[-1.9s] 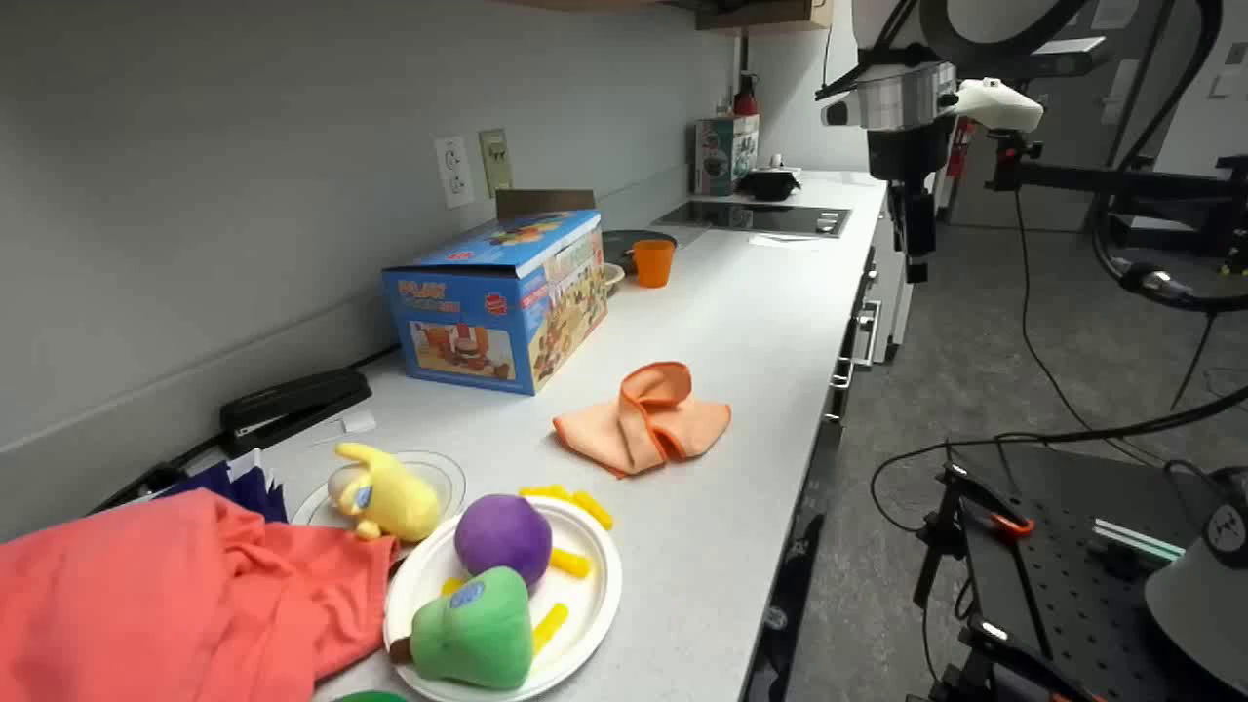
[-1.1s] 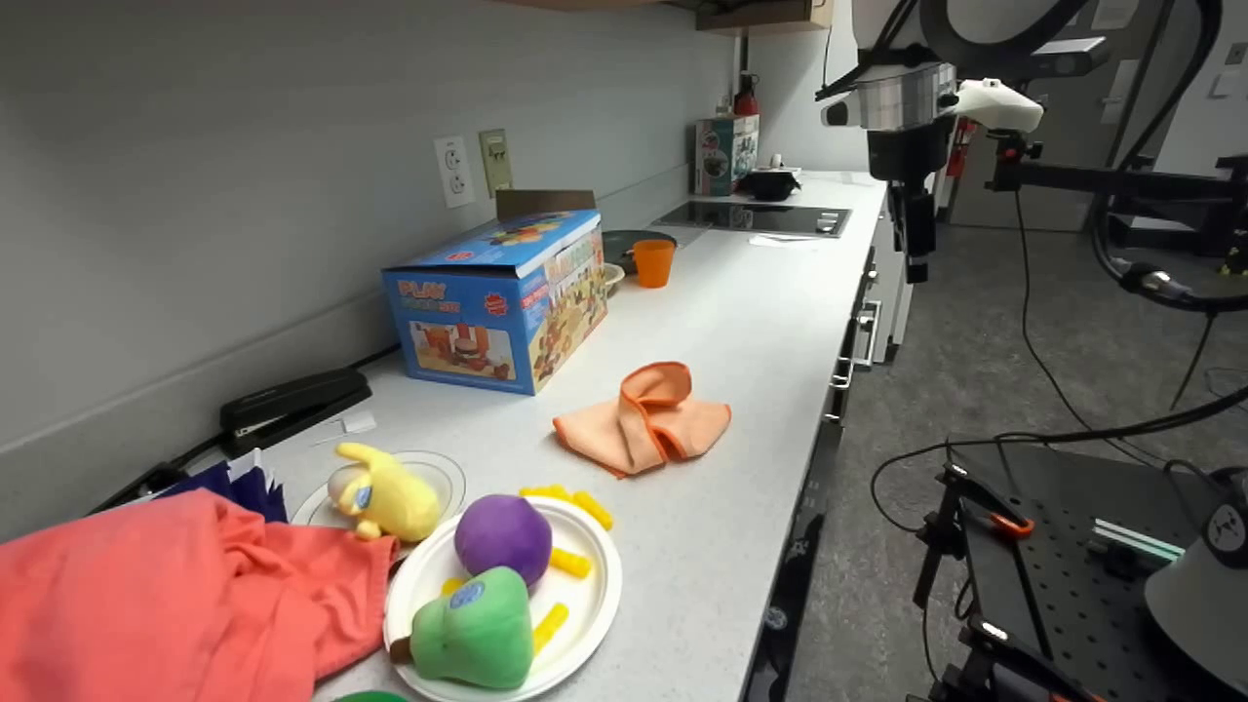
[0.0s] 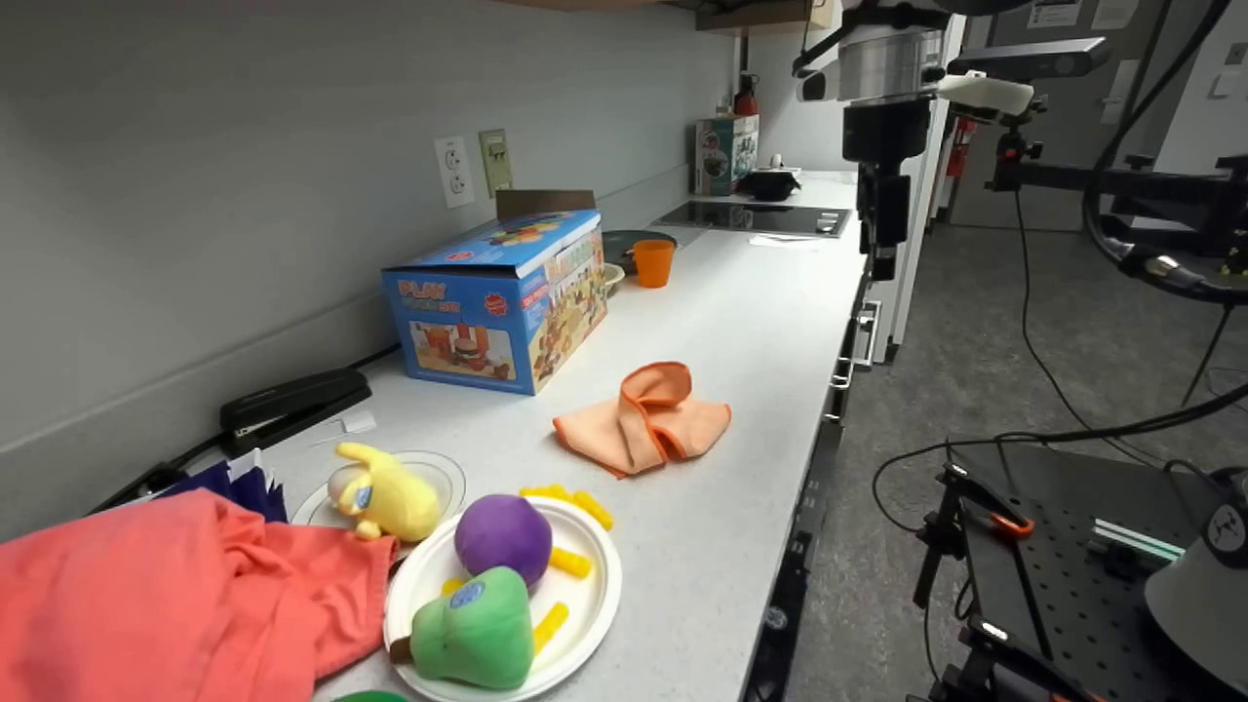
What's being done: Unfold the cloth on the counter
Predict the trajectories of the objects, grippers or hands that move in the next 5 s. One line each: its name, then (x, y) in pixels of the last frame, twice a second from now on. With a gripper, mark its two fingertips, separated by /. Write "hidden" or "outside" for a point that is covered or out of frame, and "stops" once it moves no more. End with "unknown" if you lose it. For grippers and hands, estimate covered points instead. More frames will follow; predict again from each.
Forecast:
orange cloth: (643, 423) (643, 423) (643, 423) (643, 423) (643, 423) (644, 423) (644, 421) (645, 420) (643, 398) (650, 282) (679, 182)
gripper: (868, 251)/(880, 277) (813, 251)/(822, 273) (793, 248)/(798, 270) (785, 260)/(790, 284) (723, 289)/(726, 322) (687, 328)/(685, 365) (678, 365)/(673, 394) (669, 363)/(667, 370) (657, 325)/(657, 326) (651, 185)/(651, 186) (689, 9)/(688, 10)

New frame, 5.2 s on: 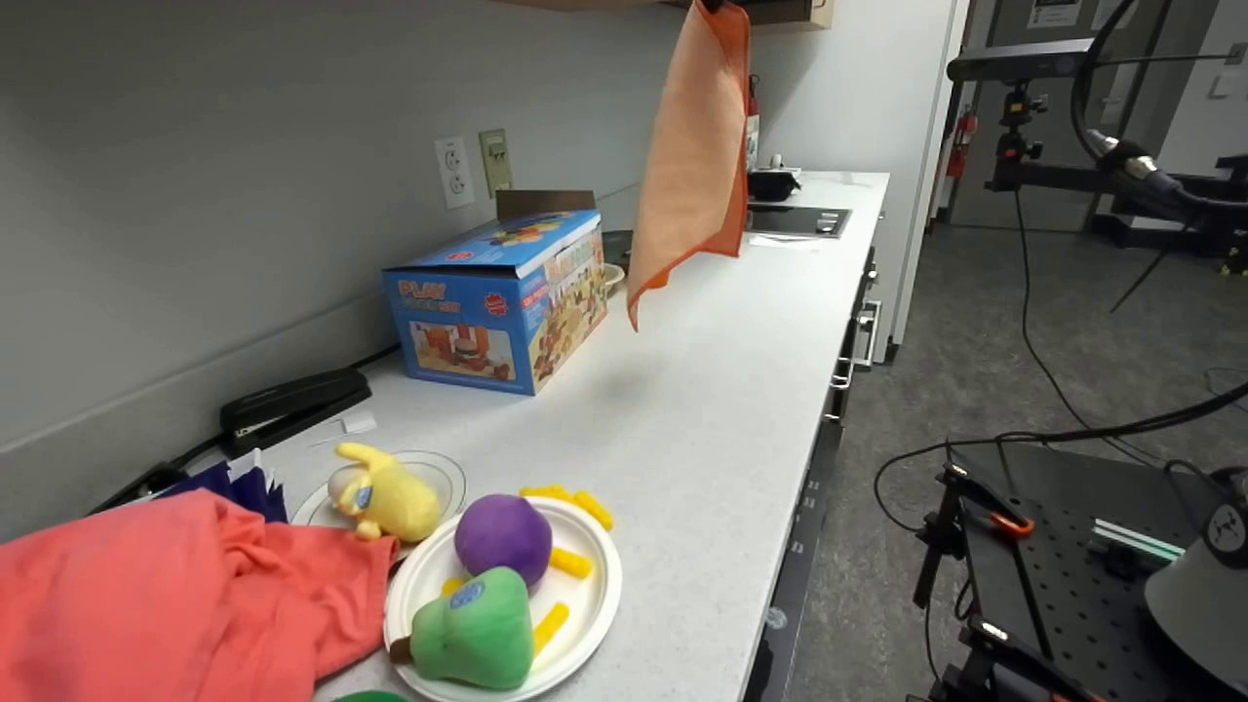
orange cloth: (694, 152) (758, 209) (787, 231) (813, 250) (759, 294) (690, 336) (658, 374) (644, 401) stops
gripper: (707, 2)/(706, 2) (771, 77)/(771, 77) (853, 70)/(853, 70) (866, 82)/(867, 82) (745, 166)/(745, 167) (644, 221)/(644, 222) (599, 263)/(601, 268) (590, 263)/(599, 305) (624, 301)/(645, 351) (649, 339)/(673, 386) (661, 357)/(686, 405)

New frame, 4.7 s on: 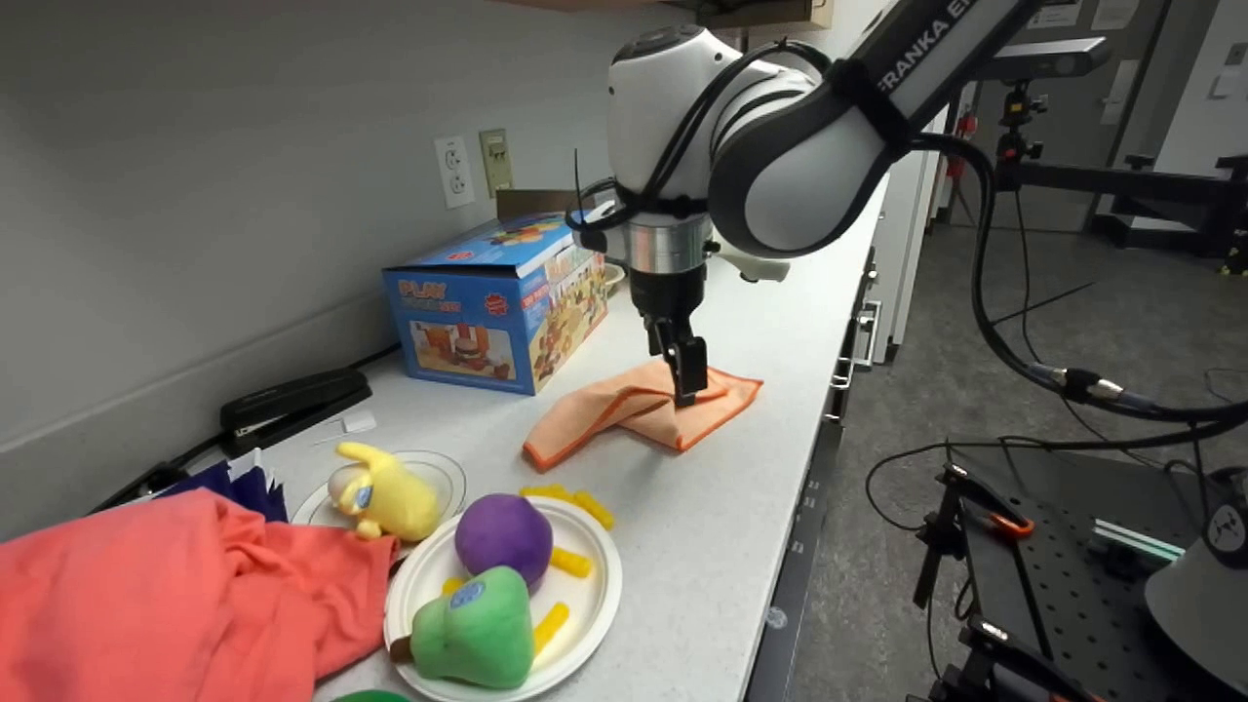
orange cloth: (642, 408) (642, 408) (643, 408) (659, 397) (716, 387) (731, 383) (733, 385) (730, 380) (729, 372) (731, 364) (725, 362)
gripper: (656, 353)/(682, 401) (662, 360)/(683, 405) (661, 366)/(668, 383) (684, 366)/(684, 367) (758, 355)/(758, 356) (743, 322)/(744, 323) (739, 348)/(739, 349) (728, 341)/(728, 341) (723, 313)/(723, 314) (713, 286)/(714, 296) (694, 240)/(689, 285)

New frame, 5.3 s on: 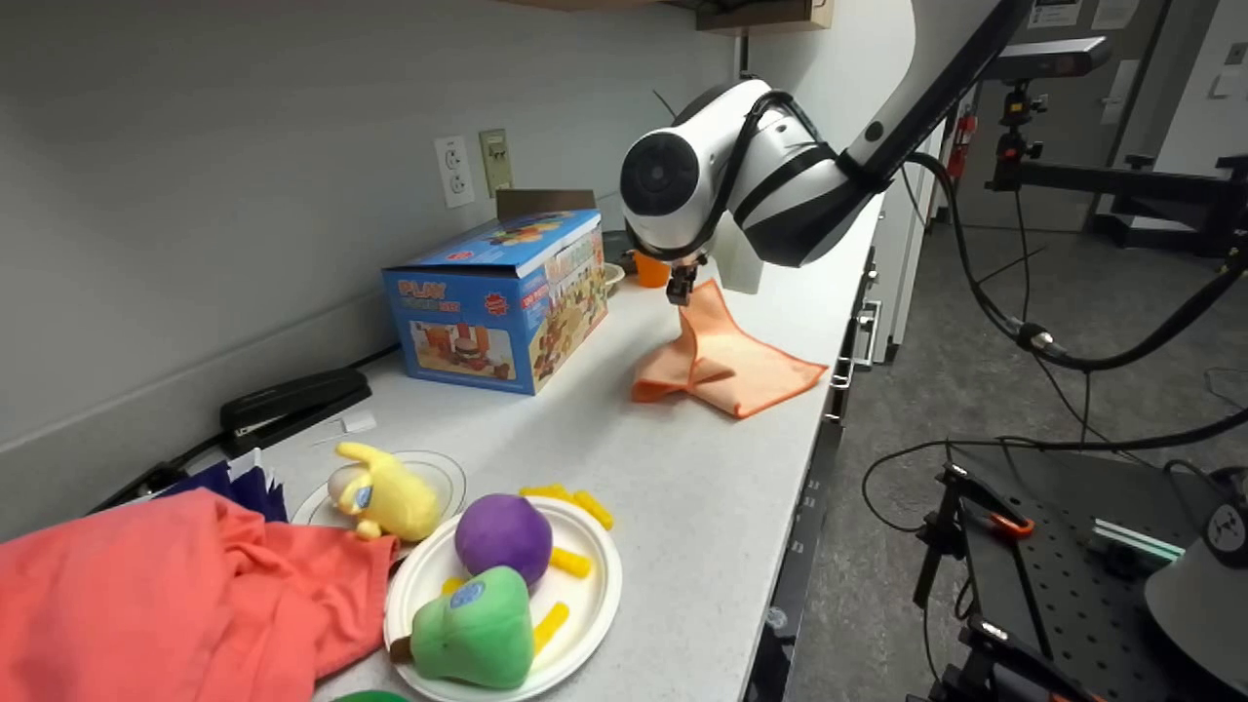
gripper: (694, 230)/(683, 286) (688, 273)/(675, 325) (691, 288)/(685, 335) (678, 282)/(683, 328) (673, 323)/(682, 374) (674, 347)/(679, 401) (656, 324)/(654, 378) (652, 302)/(651, 357) (609, 254)/(611, 314) (598, 259)/(602, 314) (622, 304)/(634, 358)

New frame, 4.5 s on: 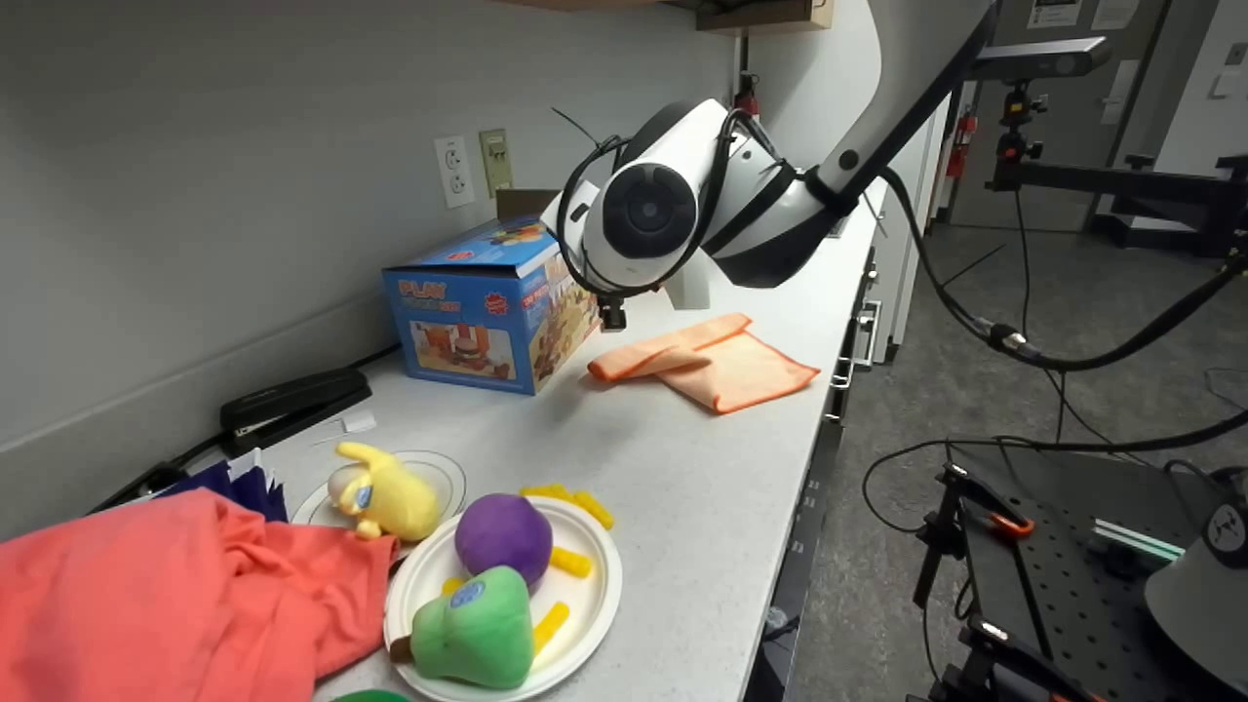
gripper: (596, 253)/(601, 310) (619, 301)/(630, 355) (660, 345)/(684, 391) (678, 363)/(717, 389) (731, 327)/(774, 330) (747, 378)/(788, 385) (710, 383)/(737, 410) (715, 362)/(736, 391) (724, 361)/(740, 385) (735, 381)/(740, 390) (733, 368)/(739, 376)

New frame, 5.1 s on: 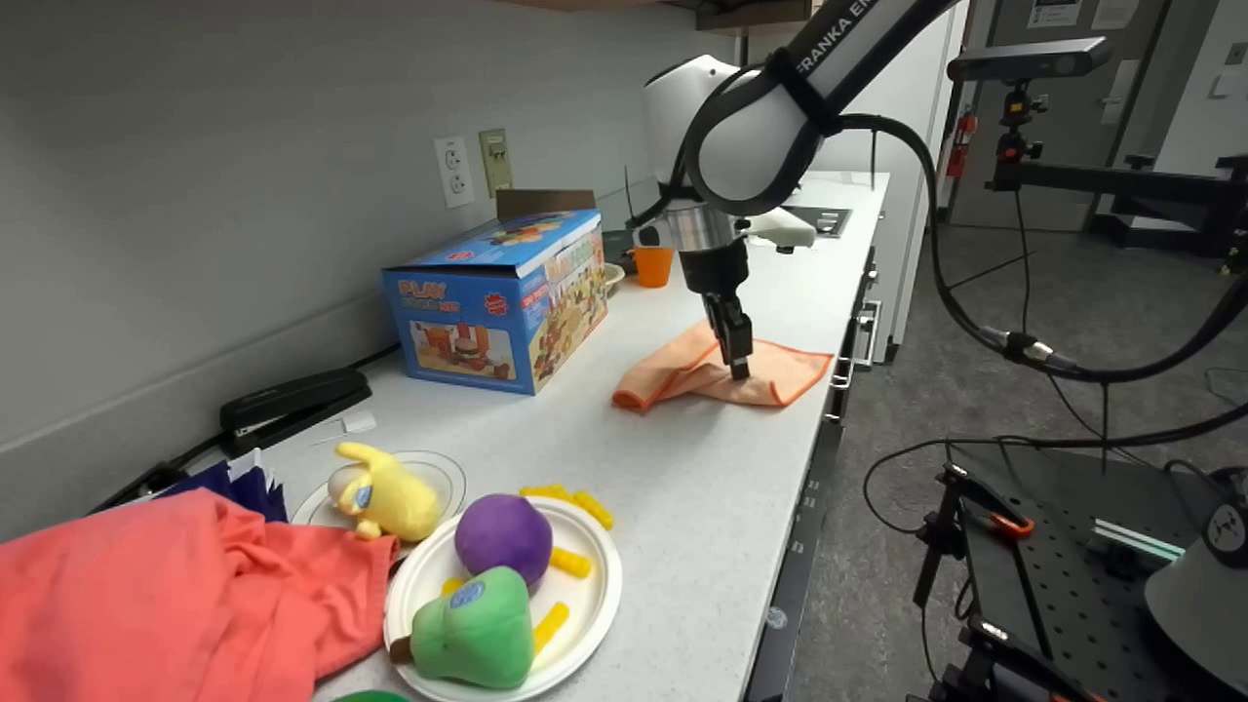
orange cloth: (720, 369) (720, 369) (720, 368) (720, 364) (728, 370) (749, 391) (759, 402) (759, 402) (759, 402) (753, 401) (730, 384)
gripper: (731, 361)/(740, 375) (721, 350)/(737, 379) (712, 373)/(718, 388) (707, 369)/(707, 370) (712, 318)/(713, 320) (775, 319)/(780, 325) (792, 309)/(814, 330) (734, 328)/(753, 360) (736, 370)/(750, 405) (733, 395)/(743, 429) (702, 377)/(702, 414)

